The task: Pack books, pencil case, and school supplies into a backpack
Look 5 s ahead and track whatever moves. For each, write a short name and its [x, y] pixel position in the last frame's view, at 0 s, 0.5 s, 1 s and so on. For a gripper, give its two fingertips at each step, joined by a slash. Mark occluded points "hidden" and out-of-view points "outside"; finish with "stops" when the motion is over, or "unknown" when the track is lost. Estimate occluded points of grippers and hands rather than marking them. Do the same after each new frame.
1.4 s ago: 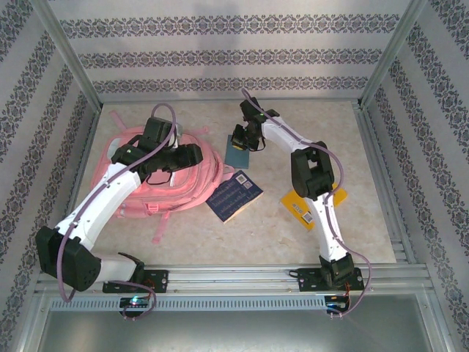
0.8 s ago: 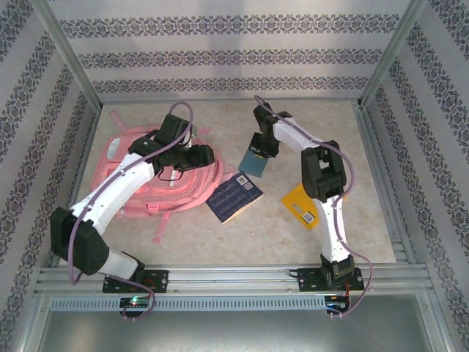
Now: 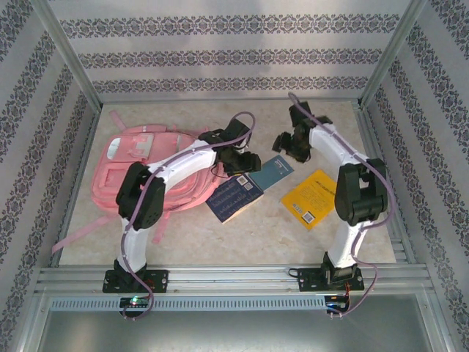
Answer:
teal book: [270, 172] [268, 174] [266, 176] [264, 176] [266, 174] [264, 165] [259, 155] [254, 148] [249, 142] [249, 133] [249, 128]
navy blue book: [234, 197] [231, 197] [227, 198] [225, 198] stops
robot's left gripper: [246, 173]/[260, 171] [248, 187]/[261, 184] [242, 190]/[254, 187] [236, 191]/[248, 188] [234, 191]/[247, 188] [220, 173]/[233, 162] [230, 165]/[239, 152] [237, 152]/[241, 141] [239, 139]/[239, 136] [238, 131]/[239, 128] [237, 124]/[238, 121]
robot's right gripper: [277, 151]/[292, 157] [275, 157]/[291, 161] [272, 165]/[284, 169] [271, 164]/[276, 166] [264, 166]/[265, 166] [270, 151]/[271, 152] [261, 146]/[262, 146] [259, 136]/[259, 136] [263, 141]/[269, 150] [260, 132]/[265, 153] [258, 120]/[257, 137]

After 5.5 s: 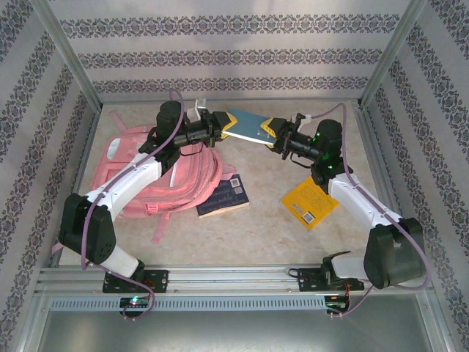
pink backpack: [157, 171] [157, 171] [157, 171] [157, 171] [162, 172] [180, 174] [191, 175] stops
teal book: [249, 127] [254, 136] [265, 160] [268, 168] [269, 170] [265, 172] [245, 155] [236, 145] [236, 148] [237, 153] [237, 157]
navy blue book: [222, 196] [222, 196] [222, 196] [222, 196] [222, 196] [230, 200] [237, 205] stops
robot's left gripper: [237, 125]/[238, 122] [231, 137]/[234, 128] [193, 140]/[204, 135] [178, 151]/[190, 145] [193, 156]/[195, 155] [209, 151]/[210, 151] [209, 146]/[211, 145] [211, 133]/[227, 130] [221, 145]/[235, 144] [226, 145]/[227, 145] [214, 135]/[214, 135]
robot's right gripper: [262, 125]/[260, 132] [264, 133]/[264, 136] [273, 155]/[274, 157] [274, 165]/[275, 167] [274, 165]/[276, 167] [276, 168]/[279, 170] [245, 155]/[246, 157] [236, 141]/[237, 143] [236, 140]/[236, 143] [236, 140]/[236, 143] [243, 147]/[244, 149]

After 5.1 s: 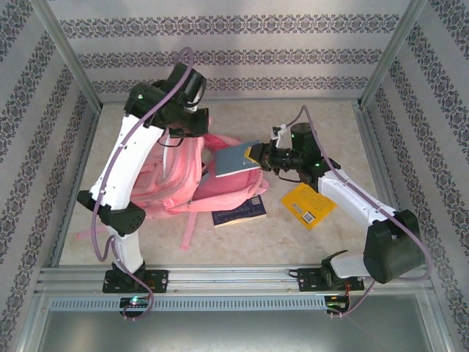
pink backpack: [192, 176] [190, 175] [192, 171] [190, 168] [188, 167] [190, 170] [193, 176] [193, 179] [193, 180] [189, 174] [181, 163]
teal book: [237, 158] [218, 155] [202, 159] hidden hidden hidden hidden hidden hidden hidden hidden
robot's left gripper: [204, 131]/[204, 131] [193, 131]/[193, 131] [195, 125]/[195, 125] [193, 118]/[193, 118] [190, 117]/[191, 117] [197, 119]/[198, 119] [215, 122]/[215, 122] [222, 127]/[235, 126] [222, 191]/[227, 192] [214, 210]/[218, 210] [193, 187]/[201, 186]
robot's right gripper: [245, 155]/[246, 156] [228, 152]/[229, 154] [202, 155]/[203, 157] [170, 165]/[178, 169] [167, 162]/[182, 166] [213, 147]/[229, 150] [248, 148]/[263, 151] [265, 171]/[272, 173] [266, 182]/[266, 182] [253, 198]/[254, 198] [251, 205]/[251, 206]

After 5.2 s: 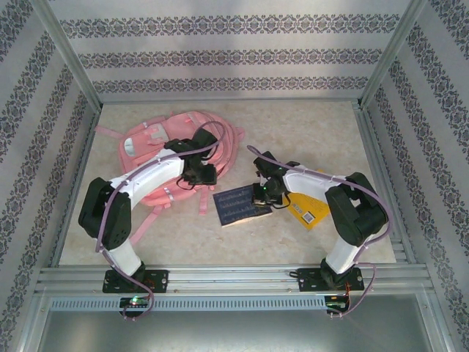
navy blue book: [243, 205] [250, 202] [250, 202] [251, 205] [252, 208] [252, 209] [251, 210] [251, 207] [250, 205] [249, 200] [246, 186]
robot's left gripper: [205, 182]/[215, 182] [230, 187]/[243, 188] [235, 189]/[248, 191] [235, 200]/[247, 201] [235, 215]/[246, 214] [236, 216]/[246, 214] [236, 216]/[244, 214] [236, 216]/[244, 214] [236, 216]/[244, 214] [235, 215]/[245, 213] [227, 195]/[237, 187]
robot's right gripper: [257, 204]/[257, 204] [263, 195]/[269, 197] [271, 221]/[272, 221] [271, 218]/[273, 219] [274, 201]/[282, 204] [265, 204]/[273, 209] [263, 205]/[270, 209] [256, 202]/[263, 206] [247, 204]/[255, 209] [255, 200]/[256, 201] [252, 184]/[253, 185]

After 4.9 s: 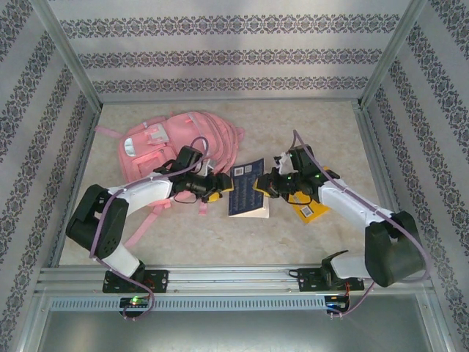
navy blue book: [248, 189] [240, 175] [242, 161] [241, 142] [240, 121] [244, 116] [266, 148] [289, 180] [292, 183] [292, 184] [296, 180]
robot's left gripper: [225, 197]/[236, 189] [239, 179]/[243, 172] [242, 162]/[243, 161] [237, 111]/[237, 109] [242, 110]/[242, 109] [244, 113]/[244, 111] [219, 128]/[226, 118] [197, 132]/[205, 122] [199, 132]/[207, 124] [202, 126]/[209, 120] [205, 126]/[207, 124]
robot's right gripper: [253, 188]/[255, 189] [248, 173]/[249, 174] [258, 155]/[264, 164] [252, 131]/[256, 145] [250, 115]/[251, 123] [250, 113]/[250, 115] [285, 154]/[286, 156] [292, 177]/[294, 179] [296, 180]/[297, 181] stops

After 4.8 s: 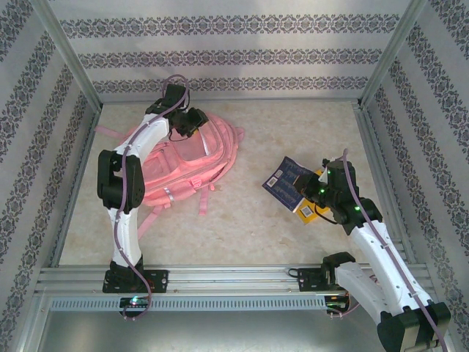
pink backpack: [178, 158] [182, 158] [214, 164] [219, 164] [217, 163] [216, 163] [216, 162] [215, 161] [213, 160] stops
navy blue book: [292, 184] [302, 175] [307, 175] [286, 169] [267, 158] [263, 156] [261, 156] [259, 160] [253, 163] [234, 159] [214, 155]
robot's left gripper: [201, 128]/[208, 121] [216, 130]/[216, 130] [248, 148]/[249, 148] [242, 141]/[243, 141] [226, 128]/[241, 124] [246, 145]/[262, 149] [252, 150]/[252, 150] [239, 135]/[239, 135] [222, 129]/[222, 129] [221, 124]/[222, 124] [221, 123]/[222, 123]
robot's right gripper: [296, 181]/[297, 183] [306, 171]/[308, 172] [313, 173]/[316, 174] [283, 164]/[284, 165] [267, 149]/[267, 151] [262, 148]/[262, 150] [262, 148]/[262, 150] [266, 159]/[267, 161] [261, 161]/[262, 162] [235, 151]/[236, 153] [220, 153]/[221, 155]

